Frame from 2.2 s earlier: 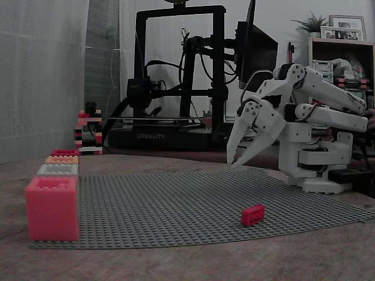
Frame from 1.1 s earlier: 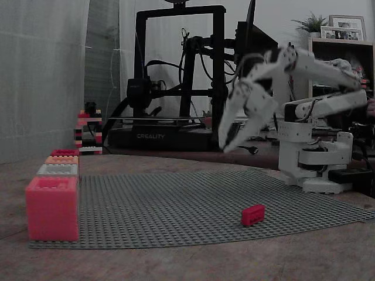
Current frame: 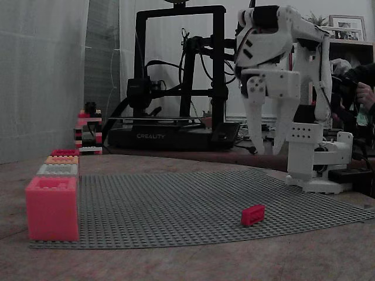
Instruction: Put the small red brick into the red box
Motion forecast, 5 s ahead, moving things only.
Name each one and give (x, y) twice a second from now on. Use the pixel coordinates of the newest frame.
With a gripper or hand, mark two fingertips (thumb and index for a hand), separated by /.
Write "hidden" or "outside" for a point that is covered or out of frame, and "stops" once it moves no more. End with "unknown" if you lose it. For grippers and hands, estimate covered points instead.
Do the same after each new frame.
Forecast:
small red brick: (253, 215) (253, 215) (253, 215) (253, 215) (253, 215) (253, 215) (253, 215) (253, 215) (248, 214) (185, 185) (120, 150)
hand on the right: (360, 90)/(358, 84) (359, 89)/(357, 84) (358, 88)/(355, 84) (356, 89)/(353, 85) (355, 90)/(352, 85) (354, 90)/(352, 85) (354, 90)/(352, 85) (354, 90)/(351, 86) (354, 90)/(351, 86) (352, 88)/(348, 86) (349, 85)/(344, 86)
gripper: (272, 156)/(265, 156) (282, 164)/(279, 164) (277, 177)/(277, 178) (263, 188)/(266, 189) (252, 199)/(258, 202) (251, 204)/(258, 208) (253, 206)/(261, 209) (255, 209)/(263, 213) (256, 213)/(259, 215) (213, 199)/(212, 199) (121, 149)/(117, 147)

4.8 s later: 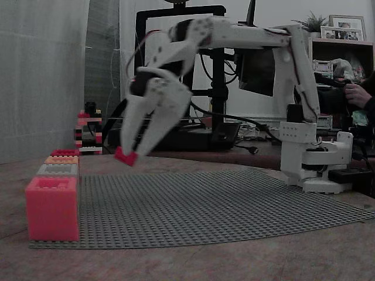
small red brick: (126, 156) (111, 140) (95, 139) (79, 142) (69, 143) hidden hidden hidden hidden hidden hidden
hand on the right: (350, 85)/(346, 86) (347, 84)/(342, 86) (343, 85)/(338, 87) (338, 86)/(334, 89) (341, 87)/(336, 90) (355, 87)/(349, 89) (366, 101)/(362, 100) (371, 113)/(368, 110) (372, 120)/(369, 116) (372, 122)/(369, 118) outside
hand on the left: outside (308, 100)/(305, 105) outside outside outside (313, 96)/(311, 105) (328, 109)/(325, 116) outside outside outside outside
gripper: (136, 162)/(132, 160) (115, 142)/(111, 140) (91, 140)/(89, 137) (72, 141)/(69, 138) (70, 147)/(65, 140) (85, 123)/(85, 123) (191, 148)/(191, 148) (218, 158)/(218, 158) (227, 167)/(227, 167) (232, 170)/(232, 170) (232, 170)/(232, 170)

